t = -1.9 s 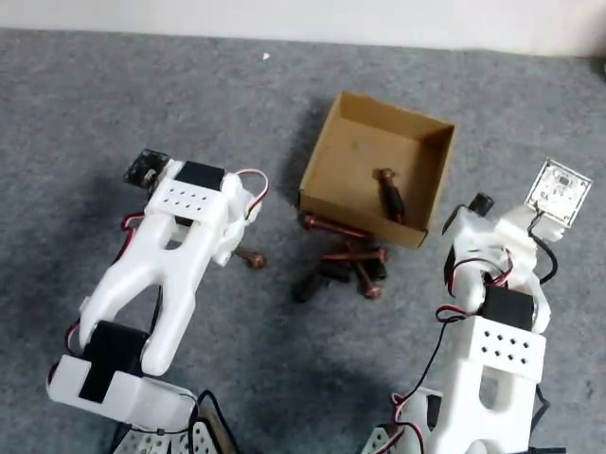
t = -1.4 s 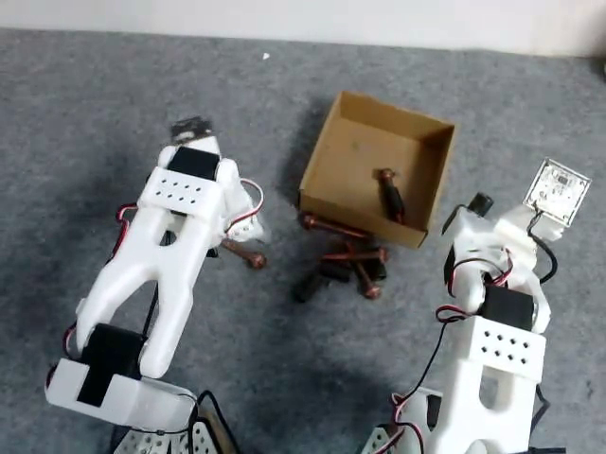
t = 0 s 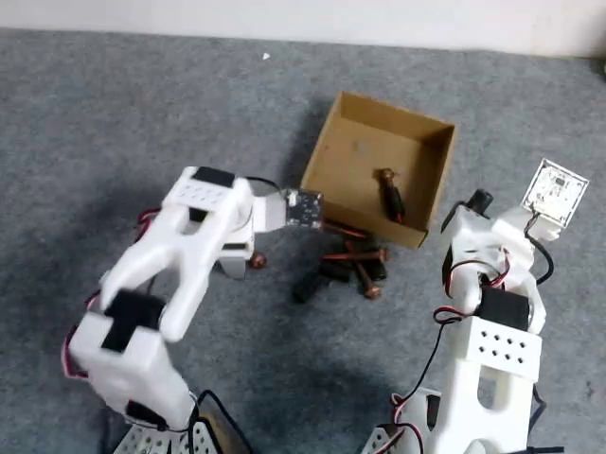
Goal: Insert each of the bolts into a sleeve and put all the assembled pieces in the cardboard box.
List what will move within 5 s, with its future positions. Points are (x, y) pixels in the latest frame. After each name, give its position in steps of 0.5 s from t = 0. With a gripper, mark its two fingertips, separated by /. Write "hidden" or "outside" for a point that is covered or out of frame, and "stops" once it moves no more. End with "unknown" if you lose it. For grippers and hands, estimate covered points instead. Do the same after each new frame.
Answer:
copper bolt: (233, 248) hidden hidden hidden (241, 211) (234, 185) (234, 184) (237, 202) (265, 214) (278, 225) (283, 233)
black sleeve: (476, 205) (476, 205) (457, 207) (424, 209) (396, 211) (389, 210) (384, 219) (323, 243) (305, 251) (302, 258) (302, 258)
left gripper: (233, 236)/(238, 277) (240, 244)/(240, 263) (240, 237)/(242, 245) (236, 220)/(244, 226) (231, 200)/(244, 202) (220, 168)/(239, 165) (216, 167)/(236, 163) (216, 188)/(237, 180) (244, 203)/(267, 200) (257, 211)/(279, 203) (262, 218)/(284, 212)
right gripper: (461, 202)/(484, 216) (461, 202)/(484, 216) (442, 205)/(465, 217) (409, 210)/(433, 219) (382, 214)/(407, 220) (375, 216)/(400, 219) (371, 224)/(395, 228) (313, 252)/(334, 243) (295, 258)/(316, 249) (292, 266)/(312, 253) (291, 265)/(312, 253)

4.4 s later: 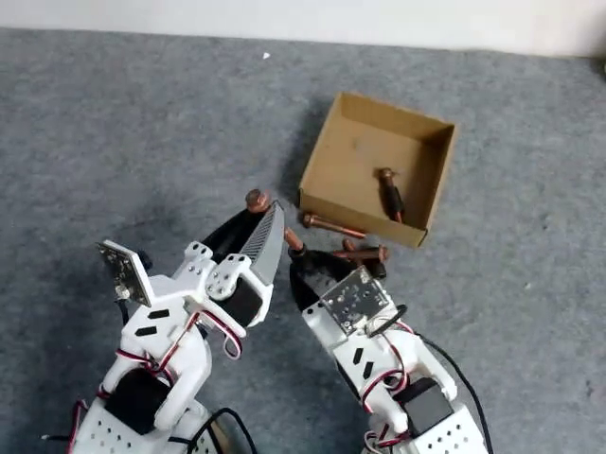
copper bolt: (276, 223) (282, 231) (291, 242) (309, 256) (325, 255) (330, 244) (338, 247) (358, 250) (375, 209) (388, 184) hidden
black sleeve: (302, 258) (302, 258) (303, 258) (310, 258) (324, 253) (327, 239) (336, 242) (355, 246) (374, 206) hidden hidden
assembled bolt and sleeve: (392, 196) (392, 196) (392, 196) (392, 196) (392, 196) (392, 196) (392, 196) (392, 196) (392, 196) (394, 196) (407, 197)
left gripper: (256, 209)/(277, 201) (261, 216)/(283, 210) (270, 228)/(295, 224) (279, 242)/(314, 245) (255, 231)/(288, 239) (200, 202)/(208, 206) (187, 224)/(193, 226) stops
right gripper: (292, 266)/(312, 253) (291, 265)/(312, 253) (291, 265)/(313, 253) (299, 265)/(320, 251) (311, 256)/(332, 243) (312, 239)/(336, 230) (321, 245)/(345, 235) (341, 249)/(365, 243) (363, 209)/(386, 205) (377, 187)/(403, 184) (382, 195)/(409, 192)

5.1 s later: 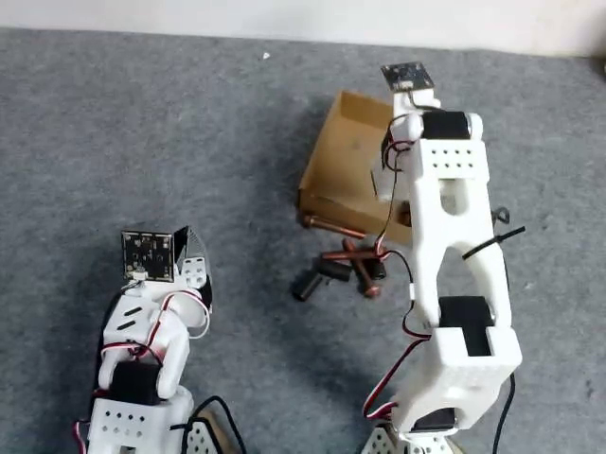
black sleeve: (334, 270) (334, 270) (334, 270) hidden hidden hidden (432, 272) (440, 273) (451, 273) stops
left gripper: (187, 226)/(192, 228) (187, 226)/(192, 228) (187, 226)/(192, 228) (187, 226)/(192, 228) (187, 231)/(194, 235) (187, 239)/(198, 246) (187, 247)/(201, 258) (240, 244)/(253, 259) (305, 237)/(317, 258) (337, 242)/(348, 266) (344, 243)/(352, 262)
right gripper: (383, 197)/(411, 193) (358, 247)/(386, 239) (326, 279)/(351, 265) (324, 278)/(344, 264) (346, 278)/(364, 268) (379, 279)/(400, 274) (413, 281)/(436, 280) (427, 280)/(451, 283) (437, 278)/(460, 285) stops

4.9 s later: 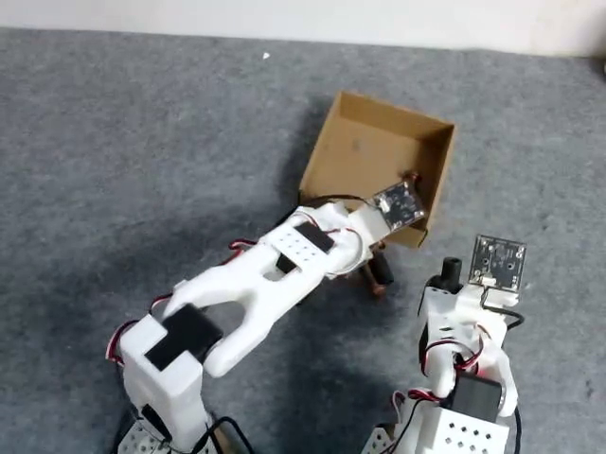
black sleeve: (451, 273) (451, 273) (451, 273) (451, 273) (444, 273) (408, 269) (334, 272) (332, 275) (337, 277) (337, 277) (329, 257)
copper bolt: (354, 249) hidden hidden hidden hidden hidden hidden (220, 305) (218, 308) (218, 295) (214, 230)
copper bolt: (365, 269) (365, 269) (366, 267) (363, 268) (350, 273) stops
black sleeve: (381, 269) (381, 269) (383, 270) (380, 271) (367, 278) (367, 278) hidden hidden hidden hidden hidden
left gripper: (344, 243)/(351, 262) (346, 240)/(357, 263) (347, 244)/(356, 263) (341, 249)/(346, 259) (306, 250)/(312, 259) (258, 255)/(266, 264) (213, 280)/(223, 287) (217, 293)/(226, 300) (217, 297)/(227, 303) (218, 284)/(228, 289) (209, 217)/(223, 219)
right gripper: (437, 278)/(460, 285) (437, 278)/(460, 285) (437, 278)/(460, 285) (437, 278)/(460, 285) (430, 278)/(453, 283) (395, 276)/(419, 277) (325, 285)/(347, 274) (323, 288)/(346, 277) (327, 289)/(349, 279) (327, 289)/(349, 279) (318, 268)/(342, 261)

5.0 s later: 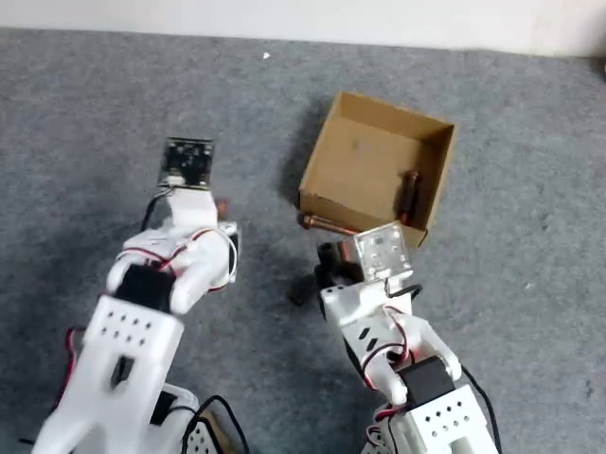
black sleeve: (329, 257) (289, 229) (296, 225) (303, 222) (308, 219) hidden (320, 220) (340, 213) (391, 177) (375, 151) hidden
copper bolt: (214, 230) (225, 171) (249, 181) (273, 190) (288, 192) (299, 198) (315, 216) (343, 216) (391, 180) (376, 158) hidden
left gripper: (209, 217)/(223, 219) (215, 159)/(234, 154) (236, 167)/(256, 163) (257, 176)/(279, 172) (271, 176)/(294, 174) (284, 183)/(306, 183) (290, 201)/(318, 206) (258, 192)/(291, 197) (221, 220)/(250, 223) (210, 220)/(240, 220) (210, 220)/(240, 220)
right gripper: (318, 268)/(342, 261) (276, 234)/(302, 225) (283, 232)/(308, 222) (290, 231)/(314, 219) (294, 230)/(318, 217) (295, 231)/(319, 218) (302, 228)/(326, 217) (327, 212)/(350, 206) (377, 179)/(402, 183) (363, 159)/(386, 159) (359, 207)/(385, 204)

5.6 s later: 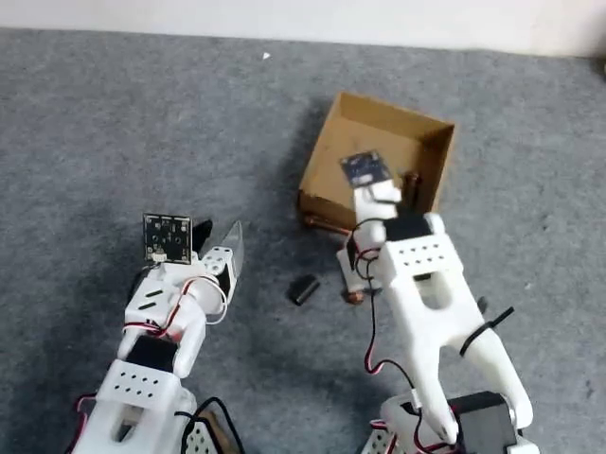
black sleeve: hidden hidden hidden hidden hidden (422, 254) (425, 254) (432, 253) stops
left gripper: (210, 220)/(240, 220) (210, 220)/(240, 220) (210, 220)/(240, 220) (211, 225)/(240, 226) (214, 232)/(245, 235) (230, 250)/(265, 258) (277, 256)/(307, 270) (317, 264)/(344, 277) (323, 271)/(344, 282) (305, 271)/(318, 281) (290, 271)/(296, 281)
right gripper: (355, 265)/(383, 258) (357, 281)/(384, 269) (358, 283)/(378, 273) (364, 283)/(385, 277) (375, 281)/(397, 278) (404, 264)/(426, 268) (413, 261)/(434, 265) (419, 260)/(441, 265) stops

